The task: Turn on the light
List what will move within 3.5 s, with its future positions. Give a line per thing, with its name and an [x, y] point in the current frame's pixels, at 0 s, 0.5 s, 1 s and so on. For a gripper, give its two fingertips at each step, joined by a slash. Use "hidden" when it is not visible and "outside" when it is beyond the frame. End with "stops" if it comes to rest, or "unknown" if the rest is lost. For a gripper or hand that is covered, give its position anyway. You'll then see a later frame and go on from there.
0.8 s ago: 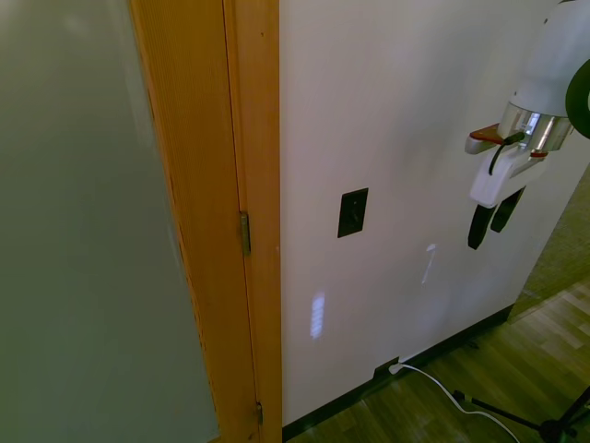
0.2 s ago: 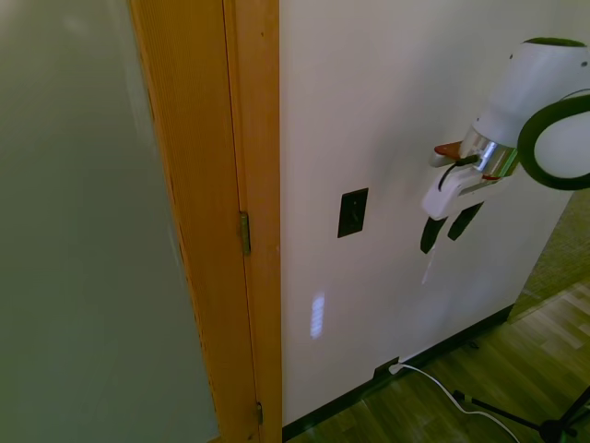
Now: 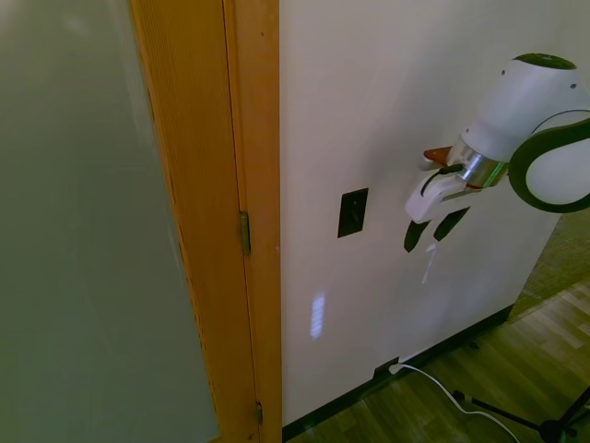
robot gripper: [407, 251]/[437, 240] [368, 235]/[401, 226] [347, 228]/[381, 222] [346, 225]/[371, 221] [351, 222]/[362, 221] [353, 222]/[358, 221] [355, 209]/[360, 208] [359, 207]/[363, 206]

